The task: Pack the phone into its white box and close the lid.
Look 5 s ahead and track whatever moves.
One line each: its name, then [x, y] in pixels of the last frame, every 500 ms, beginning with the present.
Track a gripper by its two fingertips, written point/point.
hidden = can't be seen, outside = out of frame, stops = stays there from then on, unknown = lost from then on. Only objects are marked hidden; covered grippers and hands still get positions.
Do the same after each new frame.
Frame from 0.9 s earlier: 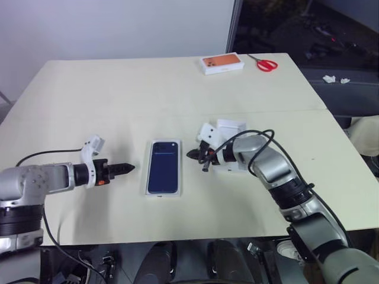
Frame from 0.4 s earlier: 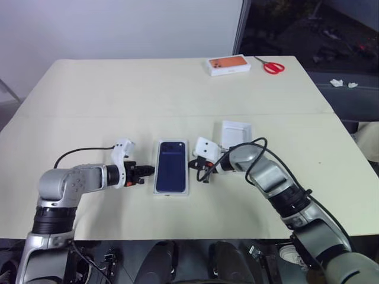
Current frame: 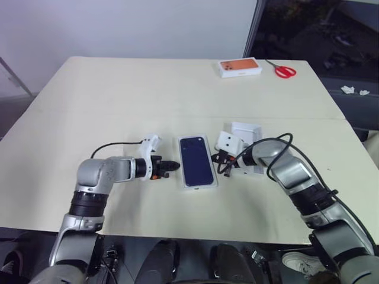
white box tray with blue phone: [197, 162] [213, 160] [213, 160] [210, 160] [205, 159] stops
white box lid with blue phone picture: [247, 148] [258, 149] [255, 147] [252, 145] [250, 142] [250, 142] [247, 141] [238, 135] [180, 102] [168, 107] [176, 129]
left gripper: [180, 164]/[180, 166] [197, 158]/[197, 159] [197, 160]/[197, 162] [180, 155]/[184, 159] [144, 138]/[157, 149] [142, 144]/[153, 160] [143, 142]/[156, 157] [145, 140]/[158, 154] [145, 136]/[158, 151] [151, 138]/[162, 150] [164, 144]/[169, 152]
right gripper: [211, 157]/[211, 158] [229, 159]/[229, 161] [229, 158]/[229, 160] [232, 156]/[229, 160] [242, 144]/[232, 154] [236, 146]/[225, 157] [234, 153]/[223, 159] [229, 148]/[226, 150] [180, 119]/[178, 118] [174, 114]/[169, 115] [190, 120]/[179, 125]

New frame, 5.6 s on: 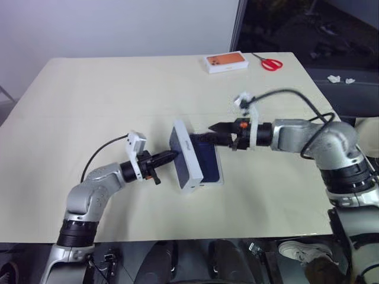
white box lid with blue phone picture: [186, 156] [199, 160] [200, 160] [203, 159] [208, 157] stops
left gripper: [178, 152]/[178, 154] [186, 160]/[186, 161] [178, 166]/[178, 168] [185, 167]/[185, 168] [189, 160]/[189, 162] [188, 156]/[188, 157] [189, 138]/[189, 140] [192, 134]/[193, 136] [197, 147]/[197, 149] [198, 170]/[198, 171] [192, 176]/[192, 177]
right gripper: [208, 128]/[191, 137] [214, 136]/[209, 148] [214, 145]/[214, 147] [217, 149]/[217, 150] [222, 150]/[222, 151] [221, 147]/[221, 148] [218, 127]/[218, 128] [214, 126]/[214, 127] [212, 145]/[212, 147] [213, 167]/[213, 168] [209, 168]/[209, 170]

